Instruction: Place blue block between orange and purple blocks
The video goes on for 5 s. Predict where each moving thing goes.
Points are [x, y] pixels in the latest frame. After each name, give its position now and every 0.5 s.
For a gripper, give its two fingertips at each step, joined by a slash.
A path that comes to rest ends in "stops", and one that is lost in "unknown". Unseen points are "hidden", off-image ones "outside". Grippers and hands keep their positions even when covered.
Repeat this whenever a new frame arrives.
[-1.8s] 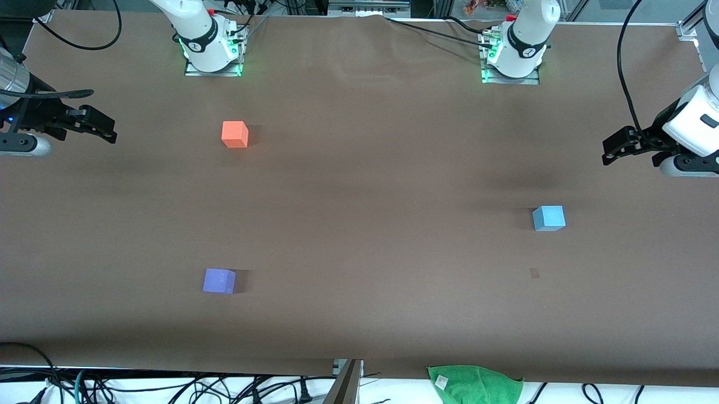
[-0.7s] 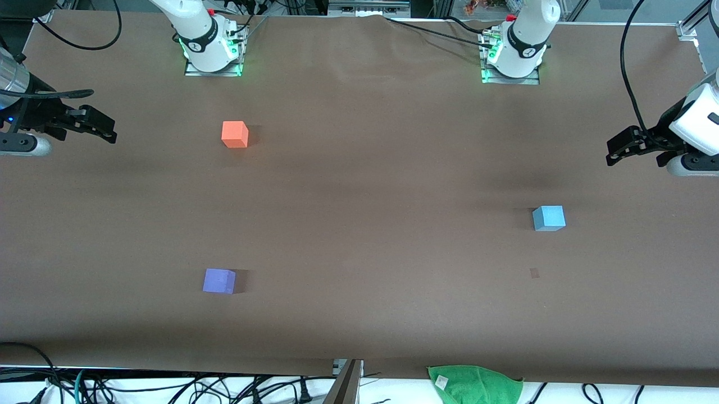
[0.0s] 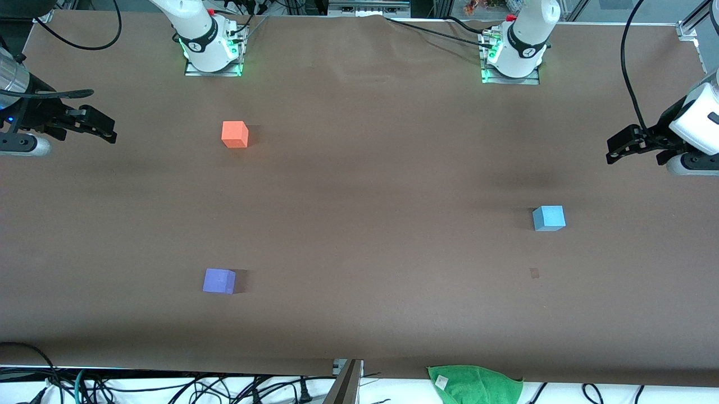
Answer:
robot's left gripper: [609, 159]/[655, 160] [610, 157]/[656, 157] [609, 156]/[655, 156] [580, 181]/[620, 182] [544, 196]/[576, 196] [534, 203]/[564, 202] [532, 210]/[561, 209] [532, 212]/[560, 210] [534, 215]/[563, 214] [531, 214]/[559, 213] [534, 216]/[552, 216]

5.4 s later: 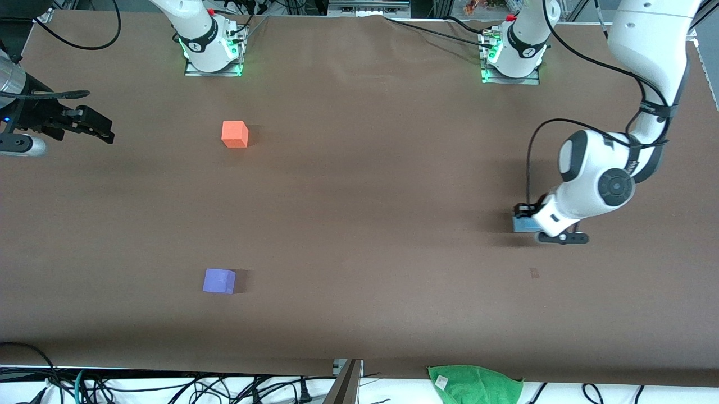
light blue block: [528, 219] [464, 217] hidden hidden hidden [347, 199] stops
robot's left gripper: [517, 215]/[536, 216] [433, 208]/[453, 209] [346, 184]/[366, 183] [341, 195]/[360, 193] [335, 199]/[365, 195] [363, 222]/[394, 215] [430, 204]/[469, 199] [519, 154]/[565, 153] [592, 142]/[636, 143] [594, 143]/[638, 144] [616, 142]/[660, 141]
robot's right gripper: [65, 136]/[110, 139] [65, 136]/[110, 139] [65, 136]/[111, 139] [83, 148]/[126, 150] [91, 149]/[134, 151] [135, 168]/[174, 167] [216, 184]/[252, 179] [290, 191]/[323, 187] [327, 193]/[357, 190] [336, 198]/[365, 193] [335, 199]/[365, 195]

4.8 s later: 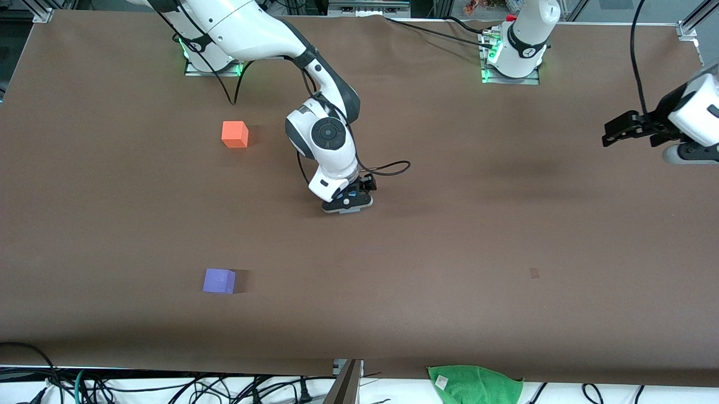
light blue block: [347, 199] [347, 199] [336, 202] [306, 212] [276, 222] [251, 223] [235, 211] [227, 204] stops
robot's left gripper: [604, 142]/[648, 142] [619, 144]/[664, 143] [616, 147]/[661, 146] [616, 147]/[661, 146] [615, 147]/[660, 146] [614, 147]/[659, 146] stops
robot's right gripper: [336, 198]/[365, 194] [335, 200]/[364, 195] [333, 201]/[362, 196] [338, 202]/[356, 199] [296, 219]/[316, 218] [218, 226]/[239, 226] [213, 215]/[233, 215] [219, 202]/[238, 202] [217, 201]/[235, 201] [197, 204]/[227, 205] [158, 199]/[195, 198]

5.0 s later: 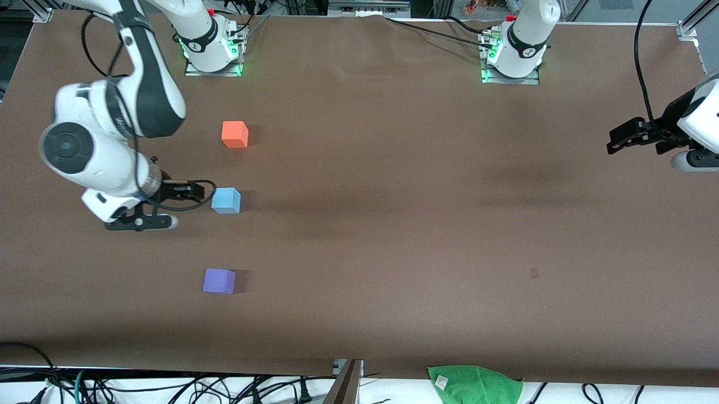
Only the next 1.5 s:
robot's right gripper: [159, 199]/[196, 198] [117, 178]/[159, 176] [96, 149]/[141, 148] [59, 121]/[109, 122]

